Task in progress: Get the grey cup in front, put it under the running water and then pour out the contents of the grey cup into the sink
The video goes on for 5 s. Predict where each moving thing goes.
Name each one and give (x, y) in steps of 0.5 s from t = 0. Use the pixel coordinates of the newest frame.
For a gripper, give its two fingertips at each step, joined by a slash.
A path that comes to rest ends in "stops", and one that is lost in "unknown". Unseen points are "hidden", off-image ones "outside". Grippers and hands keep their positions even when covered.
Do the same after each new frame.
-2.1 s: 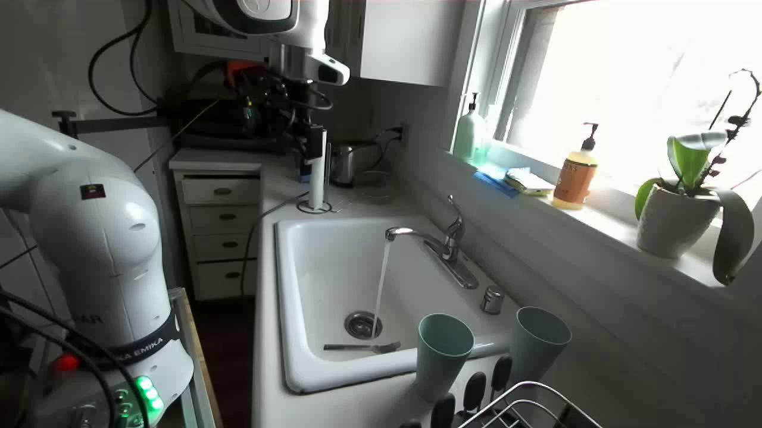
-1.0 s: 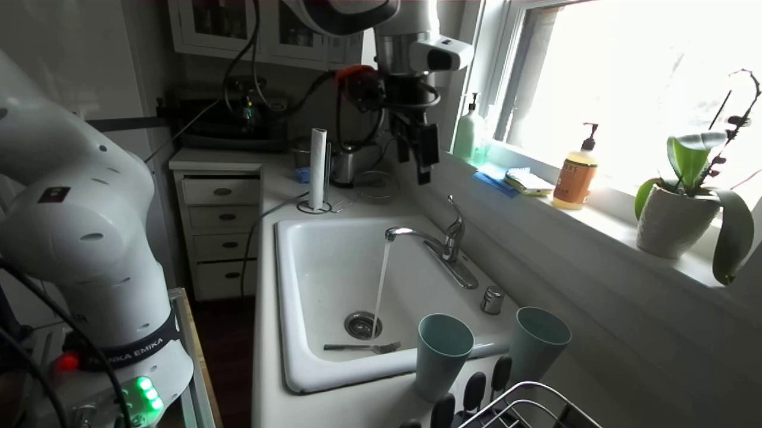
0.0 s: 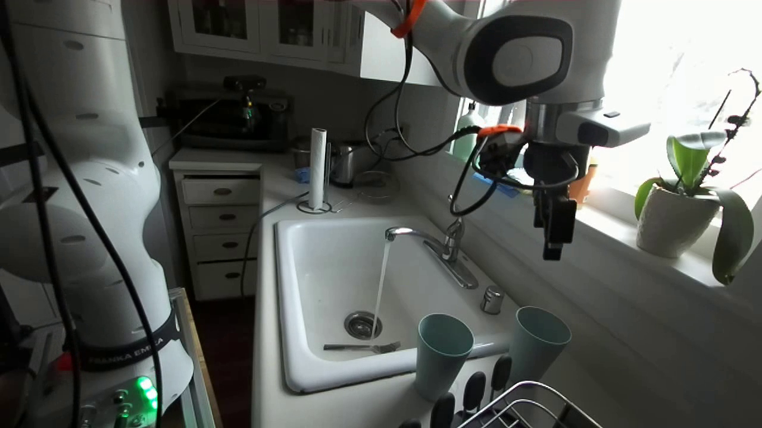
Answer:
grey-green plastic cup: (535, 347) (535, 347) (535, 347) (535, 347) (535, 347) (532, 343) (520, 320) (509, 297) (493, 280) (467, 280) (440, 280)
gripper: (550, 258)/(541, 229) (558, 295)/(553, 262) (557, 302)/(553, 269) (549, 321)/(560, 294) (550, 334)/(565, 310) (554, 338)/(561, 327) (557, 327)/(557, 326) (539, 298)/(540, 297) (500, 260)/(501, 259) (476, 256)/(477, 256) (457, 263)/(458, 262)

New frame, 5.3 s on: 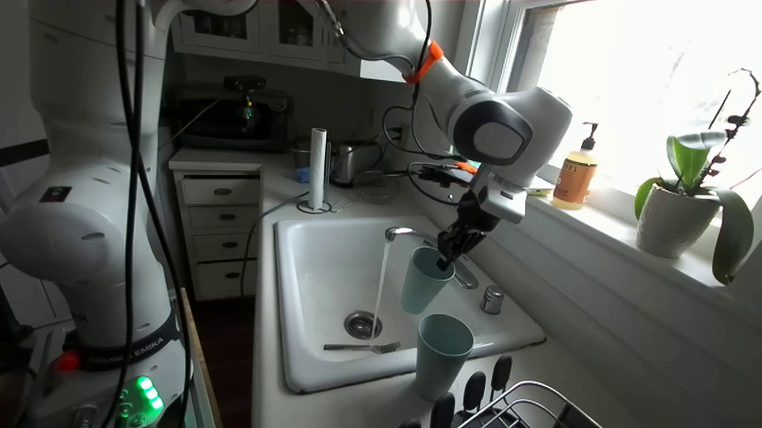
grey-green plastic cup: (426, 279) (403, 286) (397, 285) (396, 281) (397, 278) (416, 280) (436, 281) (452, 277) (457, 252) (462, 227) (464, 204)
gripper: (441, 269)/(442, 269) (417, 279)/(419, 279) (410, 276)/(412, 276) (410, 274)/(411, 274) (409, 271)/(410, 271) (413, 272)/(414, 272) (445, 271)/(447, 271) (463, 260)/(464, 259) (469, 237)/(470, 236) (465, 211)/(466, 210) (455, 186)/(455, 184)

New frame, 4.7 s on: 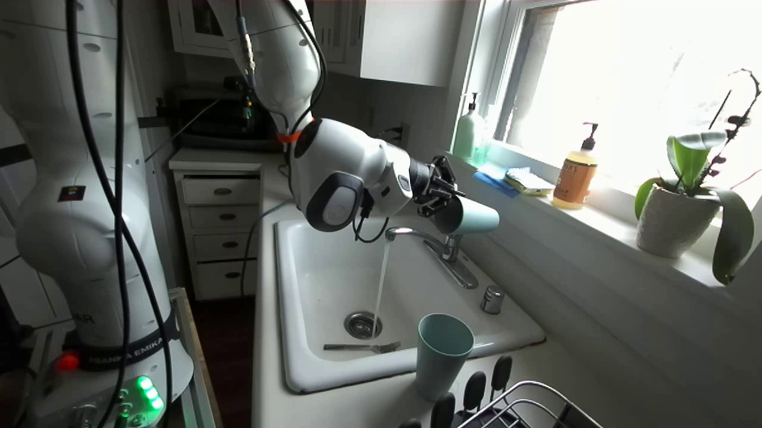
grey-green plastic cup: (464, 215) (470, 194) (481, 170) (487, 162) (486, 177) (482, 223) (460, 274) (428, 300) (410, 301) (414, 284) (450, 253)
gripper: (459, 198)/(459, 196) (456, 178)/(457, 176) (470, 147)/(470, 146) (475, 132)/(475, 130) (474, 147)/(474, 145) (476, 201)/(476, 200) (463, 254)/(464, 253) (432, 280)/(433, 279) (410, 298)/(411, 297) (424, 270)/(425, 269) (466, 240)/(467, 239)

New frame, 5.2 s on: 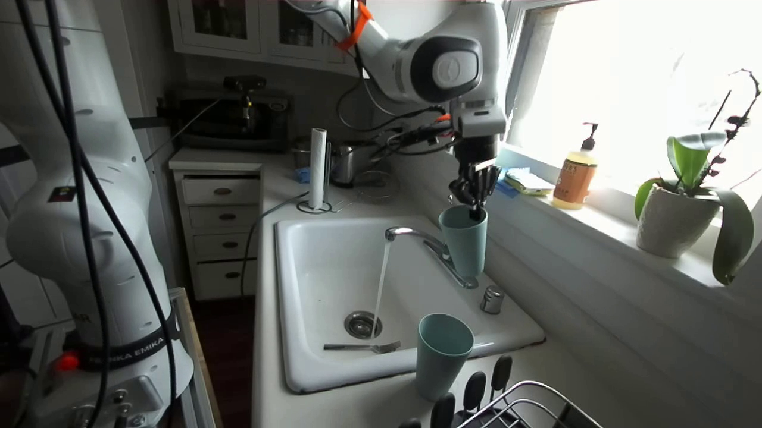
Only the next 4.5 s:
grey-green plastic cup: (464, 240) (500, 236) (537, 284) (532, 312) (527, 340) (522, 350) stops
gripper: (476, 219)/(477, 219) (512, 215)/(513, 215) (542, 262)/(543, 261) (543, 296)/(543, 295) (536, 319)/(537, 318) (532, 331)/(532, 330) (531, 335)/(537, 327) (539, 303)/(543, 283) (543, 276)/(530, 253) (540, 254)/(522, 230)

